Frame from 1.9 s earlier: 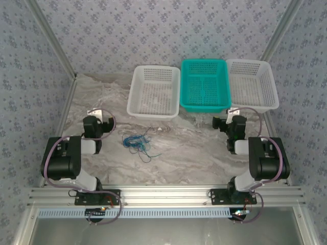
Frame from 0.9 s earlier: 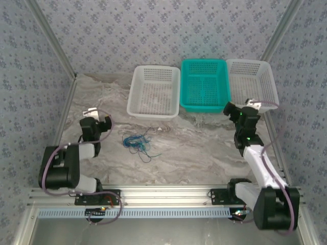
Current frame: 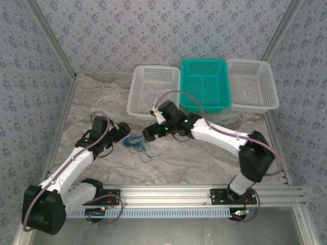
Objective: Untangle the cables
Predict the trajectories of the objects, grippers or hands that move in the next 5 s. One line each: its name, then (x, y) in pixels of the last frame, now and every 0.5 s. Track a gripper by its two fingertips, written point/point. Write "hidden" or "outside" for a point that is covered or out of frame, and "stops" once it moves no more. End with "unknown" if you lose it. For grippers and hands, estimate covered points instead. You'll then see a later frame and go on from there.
purple cable: (137, 140) (137, 140) (141, 139) (144, 138) (146, 138) (148, 137) (146, 138) (144, 138) (144, 138) (144, 141) (144, 141)
purple cable: (136, 144) (136, 144) (142, 142) (147, 140) (150, 140) (154, 140) (151, 141) (148, 142) (148, 144) (143, 147) (143, 147)
purple cable: (136, 143) (136, 143) (141, 141) (146, 139) (150, 140) (154, 140) (151, 141) (148, 143) (148, 144) (144, 148) (144, 148)
blue cable: (136, 142) (135, 142) (140, 140) (145, 137) (149, 138) (153, 138) (149, 140) (146, 141) (146, 143) (143, 146) (144, 147)
green cable: (142, 148) (142, 149) (148, 146) (155, 143) (158, 144) (161, 145) (159, 146) (156, 148) (156, 149) (151, 152) (151, 152)
robot's left gripper: (114, 138)/(127, 128) (113, 142)/(126, 132) (121, 137)/(132, 130) (134, 132)/(141, 127) (134, 129)/(134, 129) (128, 130)/(129, 130) (134, 133)/(135, 132) (136, 130)/(136, 130) (121, 131)/(134, 127) (115, 136)/(129, 132) (131, 135)/(145, 135)
robot's right gripper: (146, 134)/(160, 127) (136, 148)/(141, 144) (150, 141)/(151, 141) (152, 140)/(152, 140) (153, 140)/(154, 139) (160, 145)/(164, 142) (153, 144)/(162, 134) (141, 138)/(141, 137) (141, 137)/(141, 137) (154, 138)/(162, 132) (165, 135)/(176, 134)

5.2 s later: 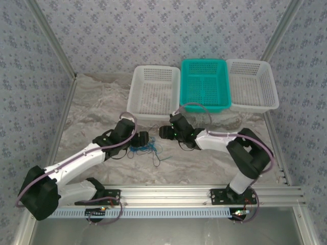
purple cable: (144, 141) (144, 141) (144, 141) (145, 136) (148, 135) (149, 133) (148, 120) (126, 97) (128, 99) (130, 104) (132, 109)
purple cable: (143, 147) (143, 147) (143, 147) (144, 147) (149, 145) (153, 138) (150, 130) (135, 121) (133, 130) (134, 133) (135, 136)
purple cable: (144, 148) (144, 148) (144, 148) (144, 148) (150, 146) (155, 139) (152, 132) (135, 122) (133, 131) (134, 134) (135, 137)
blue cable: (145, 148) (145, 148) (145, 148) (146, 147) (151, 145) (156, 138) (152, 131) (131, 122) (128, 131) (131, 134) (134, 137)
green cable: (151, 152) (151, 152) (151, 152) (152, 152) (158, 151) (162, 145) (157, 136) (138, 126) (133, 133) (133, 139) (134, 144)
robot's left gripper: (131, 136)/(145, 136) (130, 135)/(144, 134) (129, 135)/(144, 134) (140, 134)/(155, 133) (150, 129)/(151, 129) (151, 110)/(152, 110) (157, 101)/(157, 101) (122, 53)/(123, 53) (129, 51)/(129, 51) (136, 78)/(136, 77) (135, 79)/(135, 79)
robot's right gripper: (162, 131)/(171, 131) (154, 126)/(161, 125) (155, 126)/(155, 126) (155, 114)/(155, 114) (161, 105)/(162, 105) (164, 134)/(176, 126) (149, 136)/(161, 124) (159, 138)/(171, 129) (158, 136)/(171, 122) (150, 137)/(161, 123) (151, 137)/(161, 121)

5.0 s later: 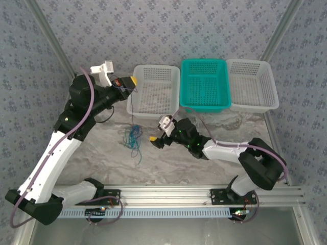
purple cable: (132, 109) (135, 111) (135, 112) (126, 104) (110, 85) (92, 64) (93, 50) (120, 47) (138, 52) (142, 67) (147, 82)
purple cable: (135, 136) (142, 137) (141, 140) (148, 128) (165, 125) (185, 125) (197, 125) stops
purple cable: (135, 137) (142, 138) (141, 141) (149, 129) (167, 127) (187, 127) (199, 128) stops
blue cable: (134, 137) (140, 139) (139, 141) (148, 130) (166, 128) (186, 129) (198, 129) stops
green cable: (134, 144) (138, 147) (139, 148) (150, 137) (166, 135) (184, 137) (194, 138) stops
robot's left gripper: (135, 79)/(135, 79) (137, 83)/(137, 83) (137, 84)/(137, 84) (115, 76)/(116, 75) (63, 51)/(64, 51) (53, 27)/(53, 27) outside outside outside outside (152, 43)/(152, 43)
robot's right gripper: (151, 136)/(161, 121) (138, 144)/(149, 129) (131, 144)/(147, 135) (153, 138)/(153, 138) (184, 143)/(184, 143) (203, 146)/(203, 146) (200, 145)/(200, 145) stops

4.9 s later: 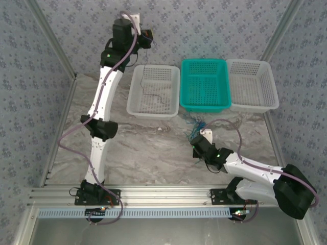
purple cable: (145, 78) (153, 97) (153, 103) stops
purple cable: (197, 126) (198, 127) (203, 124) (195, 125) (188, 126) (177, 128) (168, 130) (165, 125) (163, 123) (160, 125) (141, 127)
purple cable: (199, 128) (200, 129) (204, 126) (196, 127) (189, 128) (179, 131) (170, 133) (168, 128) (166, 127) (162, 128) (142, 132)
blue cable: (197, 130) (199, 130) (202, 127) (194, 127) (186, 128) (177, 132) (168, 134) (166, 129) (163, 127) (160, 129) (141, 133)
green cable: (195, 139) (197, 139) (199, 135) (194, 135) (189, 135) (182, 138) (173, 140) (171, 135) (169, 134) (165, 135) (144, 142)
robot's left gripper: (150, 33)/(150, 33) (146, 77)/(158, 77) (143, 69)/(160, 71) (156, 91)/(169, 93) (168, 121)/(176, 131) (152, 116)/(161, 127) (147, 122)/(156, 134) (137, 122)/(142, 118) (145, 128)/(149, 118) (149, 122)/(149, 122) (134, 99)/(134, 99)
robot's right gripper: (199, 145)/(200, 145) (202, 145)/(202, 146) (205, 140)/(205, 141) (202, 140)/(202, 140) (194, 139)/(194, 138) (188, 141)/(188, 141) (181, 144)/(181, 144) (180, 139)/(180, 139) (178, 137)/(178, 137) (178, 138)/(178, 138) (180, 164)/(188, 158)

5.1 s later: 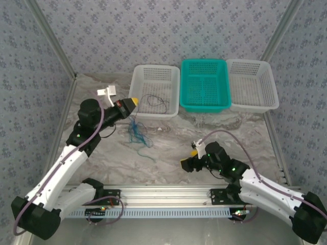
purple cable: (137, 128) (138, 132) (148, 134) (151, 133) (155, 131) (160, 121) (165, 111) (212, 89) (217, 92) (186, 92) (154, 93)
purple cable: (138, 133) (138, 135) (146, 139) (150, 139) (150, 139) (141, 141) (133, 142) (128, 142) stops
blue cable: (137, 134) (136, 135) (147, 137) (149, 138) (150, 139) (143, 142) (135, 146) (130, 147) stops
green cable: (140, 143) (132, 142) (140, 137) (141, 137) (141, 139) (133, 148) (126, 157) (120, 162) stops
robot's left gripper: (137, 100)/(137, 100) (147, 110)/(147, 110) (146, 107)/(146, 107) (129, 131)/(140, 135) (145, 123)/(155, 133) (144, 127)/(145, 127) (126, 137)/(132, 137) (116, 140)/(125, 139) (119, 135)/(135, 135) (114, 127)/(131, 127) (108, 133)/(123, 127)
robot's right gripper: (181, 161)/(190, 154) (157, 129)/(168, 118) (146, 113)/(146, 113) (148, 105)/(148, 105) (141, 111)/(141, 110) (153, 100)/(153, 100) (202, 73)/(202, 73) (248, 59)/(249, 60) (231, 40)/(231, 40) (189, 4)/(189, 4) (146, 77)/(153, 76)

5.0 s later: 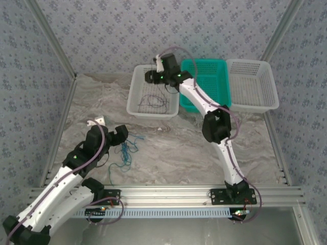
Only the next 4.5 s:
purple cable: (127, 143) (127, 142) (128, 141) (129, 139) (135, 131) (127, 120) (114, 115) (110, 120) (125, 116) (121, 110)
blue cable: (129, 148) (129, 147) (130, 147) (132, 146) (136, 142) (144, 142) (148, 135) (148, 135) (150, 142) (145, 144)
green cable: (121, 163) (122, 163) (123, 163) (124, 161) (129, 152) (135, 154) (143, 149) (145, 143) (146, 149) (145, 152)
robot's left gripper: (108, 133)/(123, 127) (110, 133)/(123, 126) (120, 129)/(123, 128) (129, 121)/(129, 121) (136, 116)/(136, 116) (113, 98)/(113, 98) (88, 92)/(88, 92) (84, 91)/(85, 91) (113, 92)/(113, 92) (102, 81)/(102, 81)
robot's right gripper: (147, 76)/(153, 76) (157, 65)/(175, 63) (165, 117)/(181, 111) (145, 131)/(158, 121) (132, 136)/(139, 126) (141, 143)/(145, 139) (150, 139)/(152, 137) (158, 139)/(164, 137) (143, 136)/(153, 124) (137, 137)/(143, 131)

